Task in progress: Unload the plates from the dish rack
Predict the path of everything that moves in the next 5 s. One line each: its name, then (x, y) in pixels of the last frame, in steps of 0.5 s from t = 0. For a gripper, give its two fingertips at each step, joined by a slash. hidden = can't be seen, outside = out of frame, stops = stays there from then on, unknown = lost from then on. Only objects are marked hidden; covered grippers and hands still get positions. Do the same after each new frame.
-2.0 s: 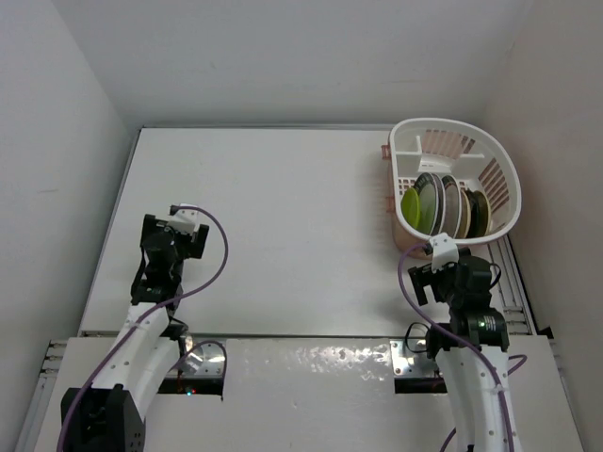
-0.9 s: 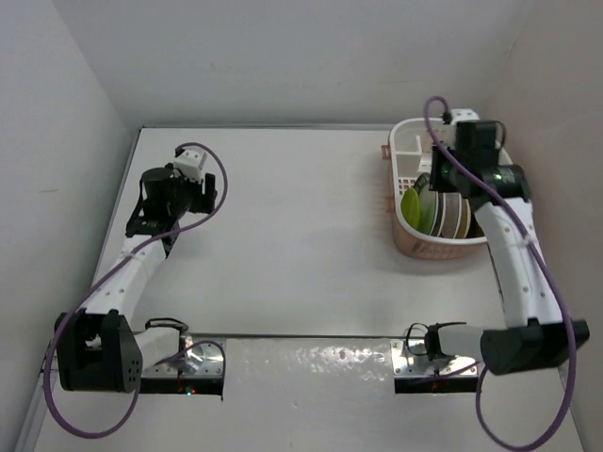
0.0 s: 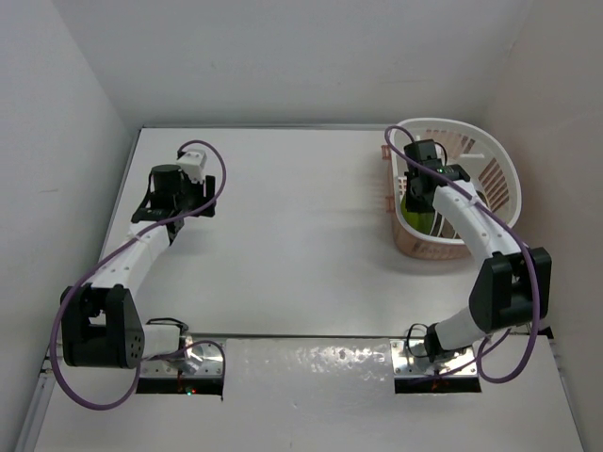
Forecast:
small lime green plate: (412, 209) (412, 209) (411, 203) (412, 189) hidden hidden (381, 120) (358, 122) (308, 147) (302, 171) (303, 146)
robot's left gripper: (195, 197)/(216, 201) (194, 198)/(215, 201) (194, 197)/(215, 202) (194, 196)/(215, 201) (194, 197)/(215, 202) (194, 201)/(215, 204) (206, 191)/(223, 195) (206, 191)/(223, 195) (199, 198)/(218, 199) (197, 200)/(216, 201) (195, 201)/(215, 202)
robot's right gripper: (417, 210)/(421, 210) (420, 210)/(421, 210) (425, 196)/(426, 196) (432, 179)/(432, 179) (446, 147)/(446, 147) (431, 111)/(432, 111) (403, 118)/(404, 118) (386, 112)/(387, 112) (330, 154)/(330, 154) (323, 174)/(323, 174) (316, 157)/(316, 158)

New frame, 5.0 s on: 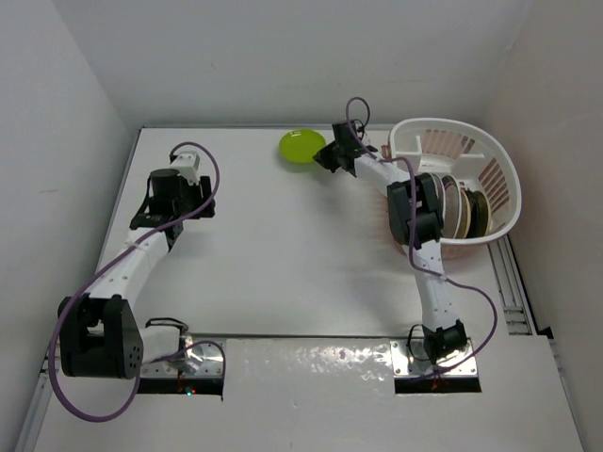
white plate with lettered teal rim: (423, 204) (423, 204) (423, 204) (423, 204) (423, 204) (423, 204) (423, 204) (423, 204) (426, 199) (431, 173) (394, 151)
robot's right gripper: (316, 157)/(316, 158) (317, 158)/(318, 158) (311, 153)/(316, 163) (293, 153)/(308, 163) (381, 136)/(385, 136) (438, 177)/(447, 176) (434, 197)/(439, 197) (438, 197)/(438, 197) (441, 187)/(441, 187) (454, 156)/(454, 156) (434, 133)/(435, 133)

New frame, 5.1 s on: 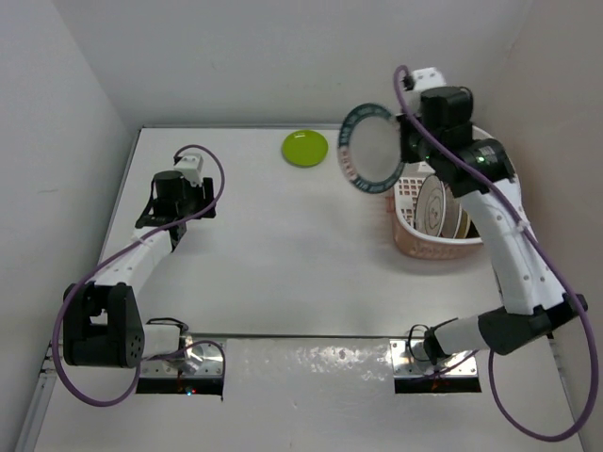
white plate with lettered teal rim: (372, 148) (313, 260) (303, 272) (308, 282) stops
white plate with thin dark rim and central emblem: (431, 205) (431, 205) (431, 205) (431, 205) (431, 205) (431, 205) (431, 205) (430, 206) (431, 201) (424, 172) (323, 207)
robot's right gripper: (403, 142)/(403, 142) (333, 237)/(334, 237) (329, 255)/(329, 255) (335, 264)/(337, 264) (334, 256)/(340, 254) (349, 145)/(356, 143) (439, 197)/(454, 195) (442, 206)/(446, 205) (442, 199)/(442, 199) (455, 141)/(455, 141) (346, 203)/(346, 203)

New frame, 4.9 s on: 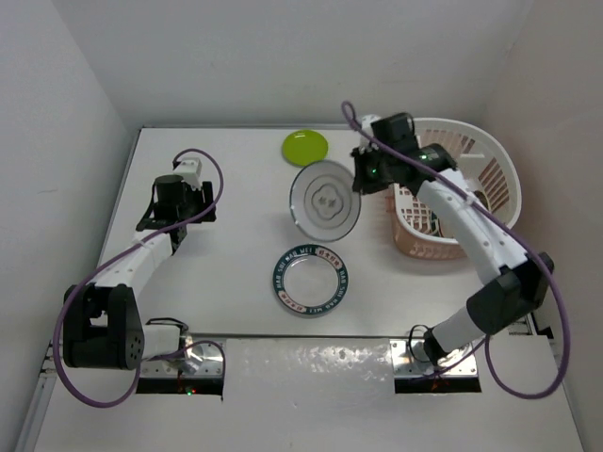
white plate with thin dark rim and central emblem: (325, 201) (302, 263) (306, 272) (308, 275) (309, 276) stops
robot's right gripper: (356, 187)/(356, 187) (328, 243)/(328, 243) (331, 254)/(331, 254) (333, 253)/(333, 253) (334, 252)/(339, 249) (332, 258)/(341, 253) (328, 196)/(346, 188) (455, 186)/(471, 187) (457, 202)/(464, 201) (459, 203)/(463, 202) (464, 201)/(464, 201)

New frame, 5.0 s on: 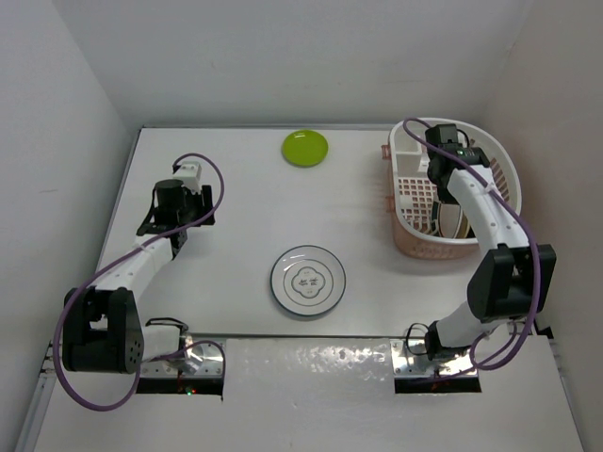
white plate with teal and red rings: (447, 207) (444, 187) (372, 160) (310, 263) (314, 273) (310, 279) stops
robot's right gripper: (464, 202)/(464, 202) (481, 178)/(481, 178) (390, 154)/(390, 154) (335, 244)/(335, 244) (333, 258)/(336, 257) (333, 266)/(347, 259) (328, 247)/(342, 237) (441, 163)/(445, 163) (468, 213)/(476, 213) (465, 209)/(472, 208) (472, 211)/(473, 211)

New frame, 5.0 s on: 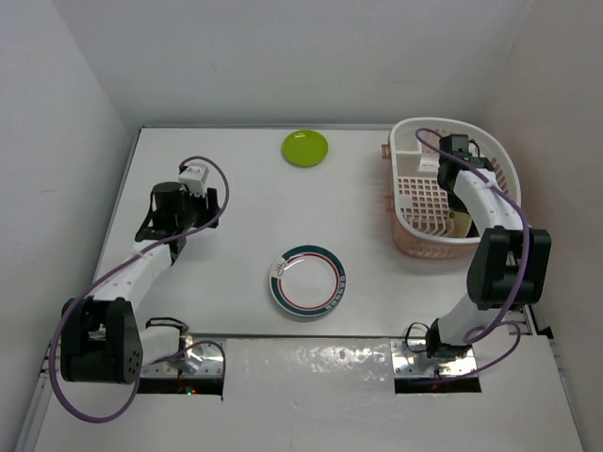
small cream patterned plate: (460, 216) (461, 208) (458, 174) (430, 135) (349, 149) (293, 132) (299, 124) (299, 125) (303, 134) (303, 143) (303, 145)
robot's left gripper: (202, 206)/(220, 209) (206, 192)/(225, 198) (209, 193)/(227, 198) (220, 180)/(238, 187) (240, 170)/(256, 174) (249, 167)/(262, 168) (237, 176)/(252, 178) (233, 185)/(248, 186) (229, 184)/(245, 185) stops
robot's right gripper: (472, 211)/(473, 211) (477, 203)/(477, 203) (485, 174)/(485, 174) (451, 128)/(451, 128) (336, 160)/(336, 160) (317, 135)/(317, 135) (320, 131)/(320, 132) (313, 138)/(313, 138) (315, 149)/(315, 149) (313, 151)/(318, 159) (311, 157)/(321, 167)

